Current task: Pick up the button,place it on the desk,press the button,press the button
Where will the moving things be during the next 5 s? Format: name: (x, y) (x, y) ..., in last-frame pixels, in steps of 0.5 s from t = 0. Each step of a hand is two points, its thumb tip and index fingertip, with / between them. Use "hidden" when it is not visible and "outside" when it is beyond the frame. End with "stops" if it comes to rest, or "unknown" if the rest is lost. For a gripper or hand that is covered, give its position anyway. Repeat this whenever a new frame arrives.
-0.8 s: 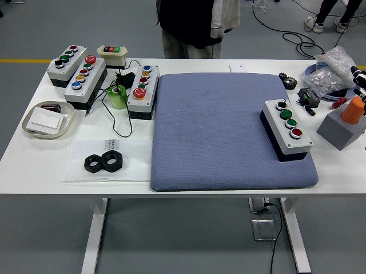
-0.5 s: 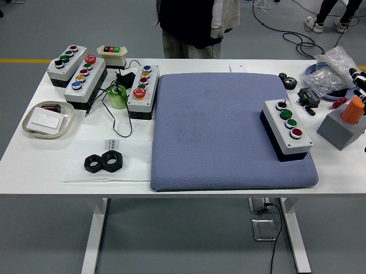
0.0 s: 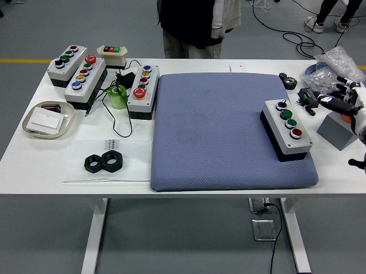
grey button box with selector switch, two green buttons and one red: (286, 130) (286, 130) (286, 130) (286, 130) (285, 131) (285, 125) (247, 128) (220, 141) (219, 148) (223, 148) (223, 148)
five-fingered robot hand: (315, 94)/(338, 78) (289, 119)/(315, 85) (274, 128)/(300, 98) (270, 133)/(298, 107) (272, 137)/(297, 112) (275, 134)/(295, 107) (243, 141)/(249, 108) (220, 157)/(215, 122) (219, 163)/(208, 121) (221, 159)/(209, 116) (225, 148)/(213, 99)

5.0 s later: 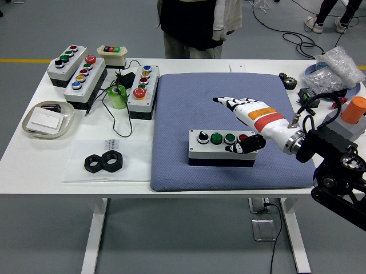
five-fingered robot hand: (225, 148)/(213, 99) (240, 141)/(229, 116) (252, 136)/(242, 130) (255, 141)/(245, 136) (255, 142)/(244, 136) (250, 140)/(239, 133) (242, 140)/(231, 132) (240, 146)/(229, 136) (245, 133)/(234, 119) (287, 81)/(290, 58) (332, 63)/(345, 35)

